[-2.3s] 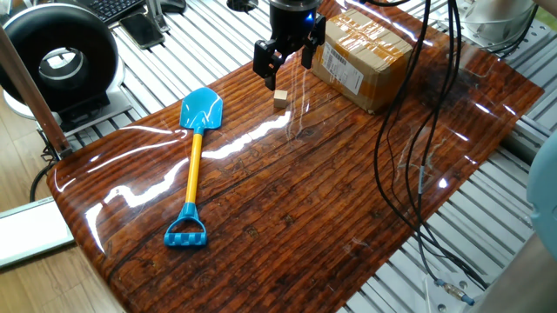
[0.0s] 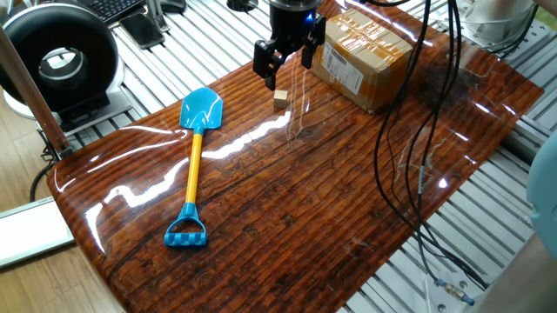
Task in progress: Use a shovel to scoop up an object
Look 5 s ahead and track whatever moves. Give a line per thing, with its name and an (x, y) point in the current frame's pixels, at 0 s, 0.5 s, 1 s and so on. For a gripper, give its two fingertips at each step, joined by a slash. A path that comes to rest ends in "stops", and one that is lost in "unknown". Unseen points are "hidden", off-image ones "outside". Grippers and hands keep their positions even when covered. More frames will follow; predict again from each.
gripper: (271, 88)/(303, 68) (271, 88)/(303, 68) (271, 88)/(303, 68) (271, 88)/(303, 68) (276, 85)/(286, 78) (248, 86)/(261, 78) (236, 84)/(250, 76) (232, 85)/(249, 76) (219, 88)/(236, 78) (211, 84)/(228, 75) (209, 83)/(226, 74)

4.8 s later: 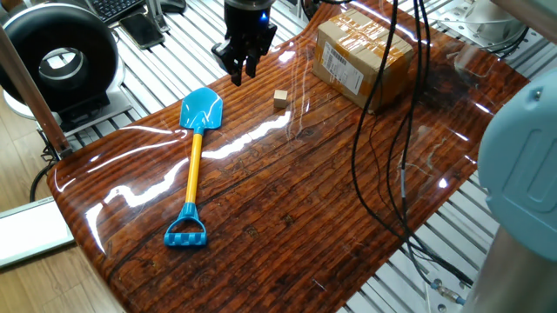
gripper: (209, 84)/(226, 75) (205, 82)/(224, 72) (201, 82)/(222, 72) (191, 87)/(213, 76) (179, 92)/(202, 81) (173, 97)/(199, 85) (172, 101)/(198, 88) (173, 108)/(199, 95) (175, 111)/(201, 98) (178, 111)/(203, 97) (182, 110)/(204, 95)

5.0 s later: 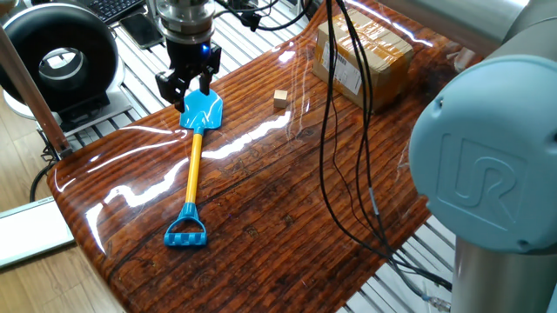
gripper: (182, 110)/(204, 95) (174, 118)/(195, 100) (181, 122)/(198, 103) (177, 127)/(192, 107) (168, 132)/(182, 112) (169, 137)/(183, 116) (168, 141)/(182, 120) (169, 144)/(184, 123) (166, 149)/(180, 129) (172, 151)/(186, 131) (188, 151)/(200, 131)

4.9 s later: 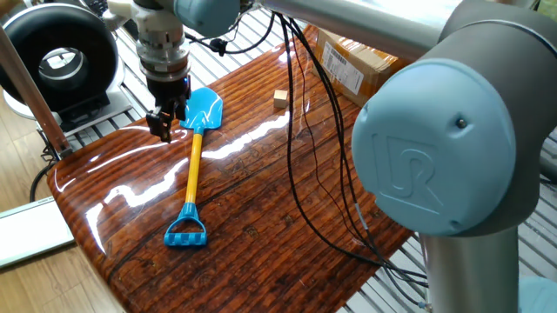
blue and yellow toy shovel: (194, 165) (194, 165) (203, 166) (213, 166) (213, 166) (213, 166) (213, 166) (222, 168) (227, 169) stops
gripper: (178, 151)/(191, 131) (197, 151)/(208, 131) (204, 153)/(215, 131) (204, 153)/(216, 132) (205, 153)/(218, 131) (202, 150)/(215, 129) (201, 150)/(214, 128) (208, 150)/(222, 129) (223, 153)/(237, 132) (227, 154)/(241, 132) (230, 154)/(243, 131)

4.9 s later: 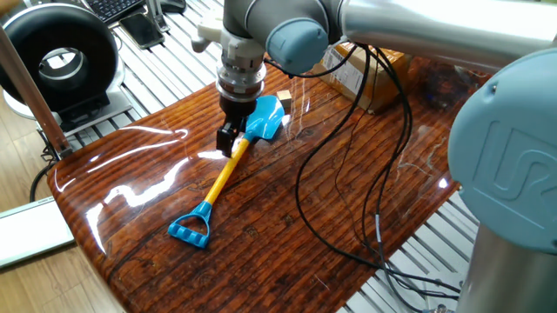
gripper: (227, 154)/(241, 132) (230, 154)/(242, 131) (237, 152)/(248, 129) (238, 151)/(248, 128) (231, 151)/(242, 128) (229, 146)/(241, 124) (231, 139)/(243, 116) (228, 135)/(238, 111) (236, 132)/(237, 105) (250, 131)/(245, 105) (251, 133)/(243, 108)

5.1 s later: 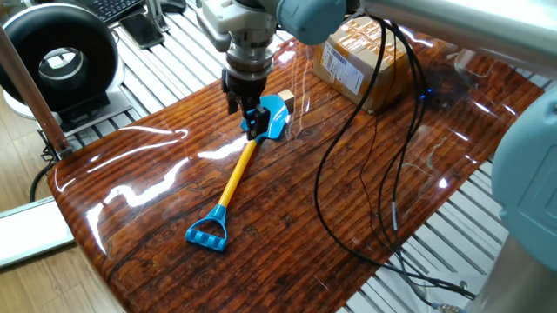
gripper: (251, 138)/(235, 114) (252, 139)/(234, 118) (253, 142)/(232, 120) (249, 149)/(227, 128) (251, 150)/(227, 132) (251, 155)/(225, 138) (251, 161)/(227, 145) (255, 165)/(230, 149) (255, 170)/(229, 154) (257, 172)/(231, 157) (257, 172)/(232, 159)

